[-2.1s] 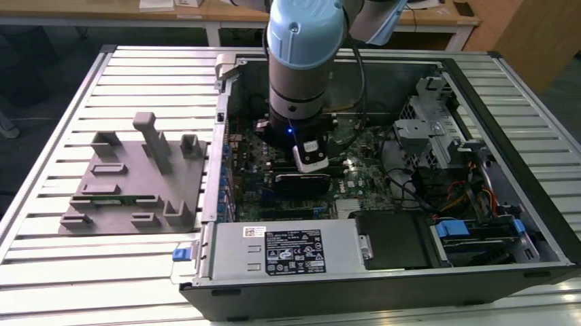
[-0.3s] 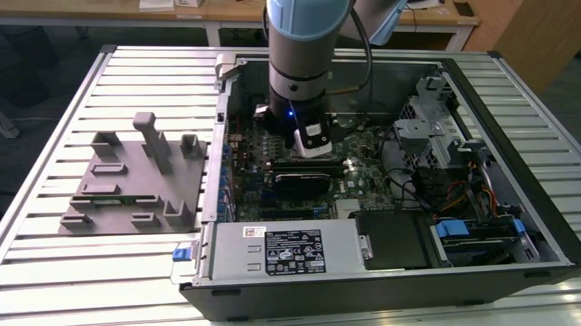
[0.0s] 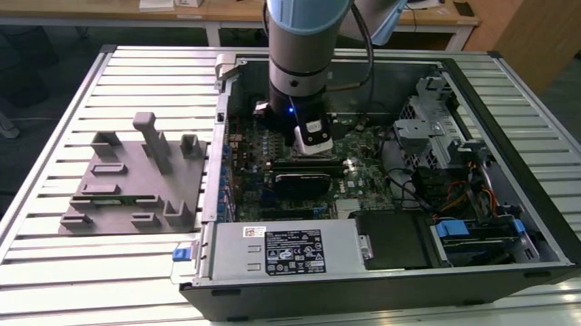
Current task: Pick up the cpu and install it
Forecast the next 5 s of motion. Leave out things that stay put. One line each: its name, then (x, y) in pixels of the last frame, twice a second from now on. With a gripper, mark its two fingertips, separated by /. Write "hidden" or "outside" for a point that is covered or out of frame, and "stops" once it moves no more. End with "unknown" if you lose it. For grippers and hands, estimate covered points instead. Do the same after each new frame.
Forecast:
gripper: (290, 142)/(290, 142) (290, 137)/(290, 137) (291, 139)/(291, 139) (294, 142)/(294, 141) (300, 142)/(299, 142) (304, 143)/(304, 143) (306, 146)/(306, 146) (305, 148)/(305, 148) stops

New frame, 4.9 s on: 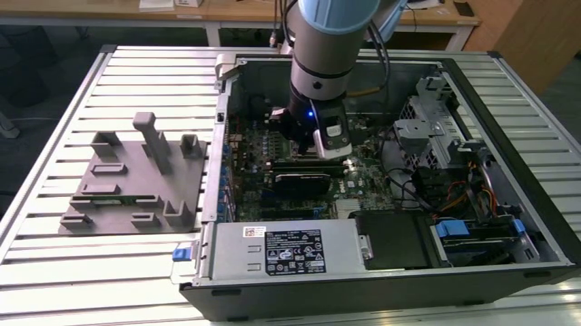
gripper: (303, 150)/(303, 150) (302, 152)/(302, 152) (301, 152)/(301, 152) (301, 152)/(300, 152) (299, 155)/(299, 155) (297, 155)/(297, 155) (296, 156)/(295, 156) (294, 157)/(294, 157) stops

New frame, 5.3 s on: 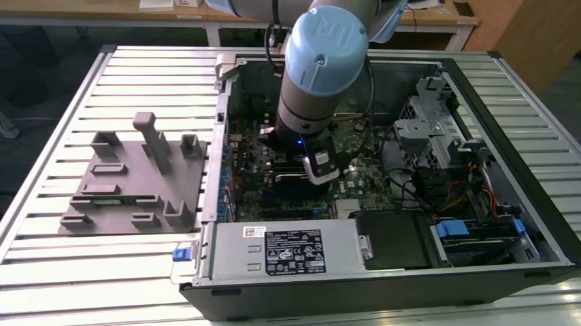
gripper: (290, 156)/(290, 156) (290, 156)/(289, 156) (289, 157)/(289, 157) (290, 153)/(289, 153) (291, 148)/(290, 148) (292, 143)/(291, 142) (292, 139)/(292, 139) (294, 145)/(294, 145) (296, 146)/(296, 146) stops

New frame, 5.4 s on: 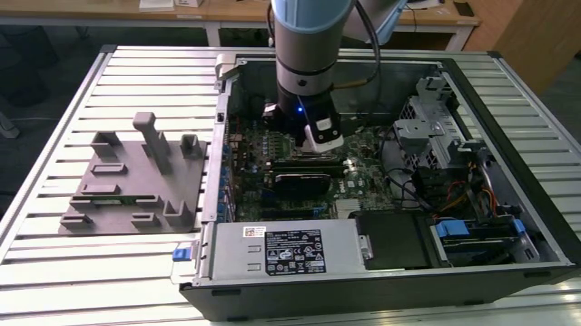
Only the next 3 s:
gripper: (300, 143)/(300, 143) (301, 144)/(300, 143) (302, 143)/(301, 143) (304, 142)/(303, 142) (307, 142)/(306, 142) (309, 142)/(309, 142) (312, 142)/(312, 142)

